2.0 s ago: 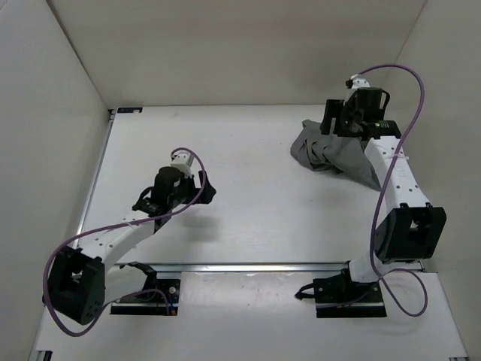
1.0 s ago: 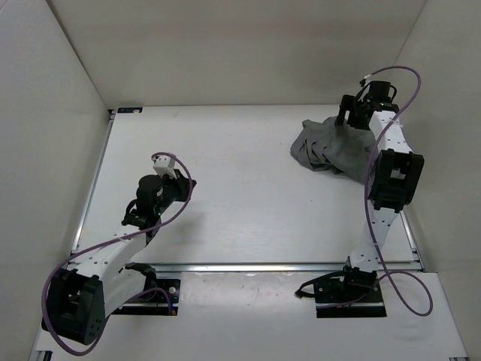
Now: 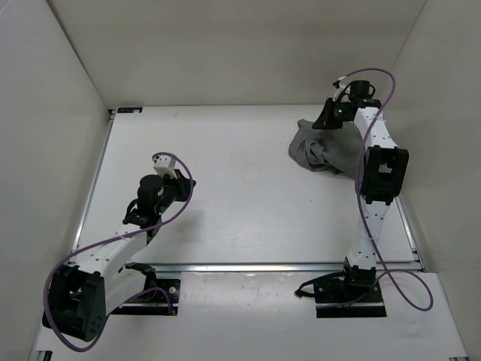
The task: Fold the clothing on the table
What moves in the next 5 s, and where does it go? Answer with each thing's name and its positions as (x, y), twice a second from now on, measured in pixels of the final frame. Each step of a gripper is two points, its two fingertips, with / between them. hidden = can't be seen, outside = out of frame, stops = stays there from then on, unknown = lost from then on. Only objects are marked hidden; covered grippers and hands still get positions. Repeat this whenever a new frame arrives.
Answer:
gray pleated skirt: (336, 150) (315, 165) (293, 180) (278, 190) (274, 193) stops
robot's left gripper: (194, 181)/(196, 181) (193, 181)/(195, 181) (193, 181)/(195, 181) (194, 182)/(197, 182) (195, 189)/(197, 189) (201, 210)/(209, 206) (209, 210)/(218, 203) (219, 205)/(219, 205) (205, 200)/(209, 197) (201, 200)/(213, 191) (220, 191)/(226, 186)
robot's right gripper: (312, 126)/(312, 126) (324, 116)/(340, 118) (307, 146)/(307, 146) (293, 151)/(302, 150) (257, 171)/(264, 169) (246, 178)/(252, 175) (245, 176)/(252, 174) (247, 176)/(254, 173) stops

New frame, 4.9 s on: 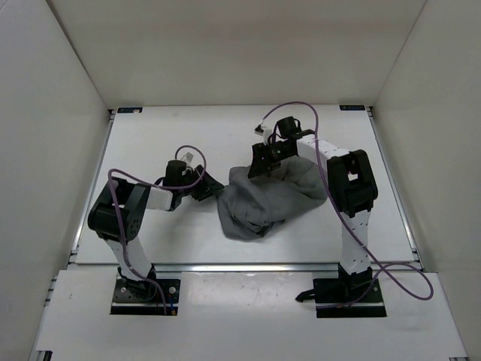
gray pleated skirt: (271, 195) (273, 196) (255, 190) (249, 189) (247, 190) (247, 174) (247, 152) (246, 168) (247, 136) (245, 164) (246, 184)
robot's left gripper: (216, 192)/(224, 187) (219, 196)/(219, 196) (191, 151)/(191, 151) (182, 165)/(182, 164) (181, 170)/(181, 170) (177, 165)/(178, 165) (169, 108)/(169, 108) (169, 102)/(170, 102) (189, 103)/(189, 103) (193, 150)/(193, 150) (190, 196)/(191, 196)
robot's right gripper: (249, 176)/(256, 174) (251, 175)/(258, 173) (252, 170)/(259, 166) (251, 154)/(255, 152) (249, 164)/(254, 163) (255, 158)/(255, 158) (316, 105)/(316, 105) (319, 108)/(319, 108) (300, 95)/(300, 95) (293, 165)/(293, 165) (298, 207)/(298, 207)

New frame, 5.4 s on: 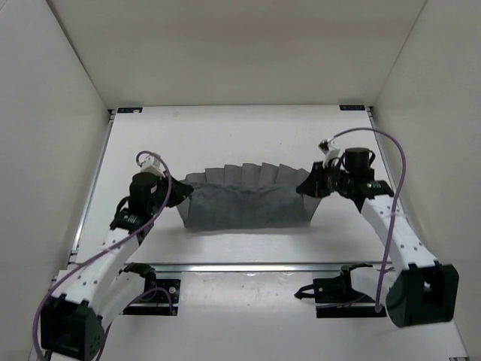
gray pleated skirt: (247, 198) (250, 179) (251, 163) (251, 165) (255, 189) (259, 188) (260, 187) (260, 187) (260, 187) (258, 187) (251, 186)
robot's left gripper: (191, 187)/(191, 187) (200, 164)/(200, 164) (201, 155)/(202, 155) (201, 158)/(203, 157) (202, 170)/(207, 168) (196, 145)/(203, 141) (191, 185)/(199, 181) (190, 188)/(198, 184) (190, 191)/(198, 187) (183, 192)/(193, 187) (192, 189)/(192, 189)
robot's right gripper: (297, 189)/(297, 189) (292, 150)/(292, 150) (284, 131)/(284, 131) (286, 142)/(286, 142) (298, 175)/(298, 175) (307, 153)/(314, 154) (330, 185)/(339, 190) (331, 186)/(340, 192) (330, 187)/(330, 187) stops

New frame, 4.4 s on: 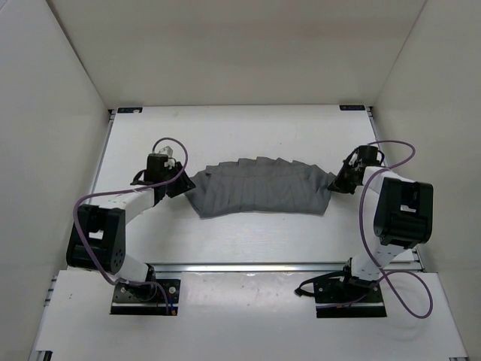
gray pleated skirt: (259, 187) (253, 186) (246, 185) (239, 184) (233, 186) (231, 184) (231, 184) (238, 181) (247, 177) stops
robot's left gripper: (186, 189)/(195, 185) (188, 191)/(191, 190) (195, 190)/(195, 190) (195, 190)/(195, 190) (195, 191)/(195, 191) (195, 191)/(195, 191) (195, 191)/(195, 191) (188, 193)/(191, 191) (184, 186)/(188, 184) (187, 187)/(195, 183) (195, 191)/(215, 187)
robot's right gripper: (328, 187)/(328, 187) (330, 188)/(330, 188) (296, 145)/(296, 145) (230, 165)/(230, 165) (199, 181)/(199, 181) (199, 201)/(199, 201) (196, 197)/(196, 197) (196, 190)/(196, 190) (212, 181)/(212, 181) (211, 161)/(221, 156) (276, 166)/(289, 164)

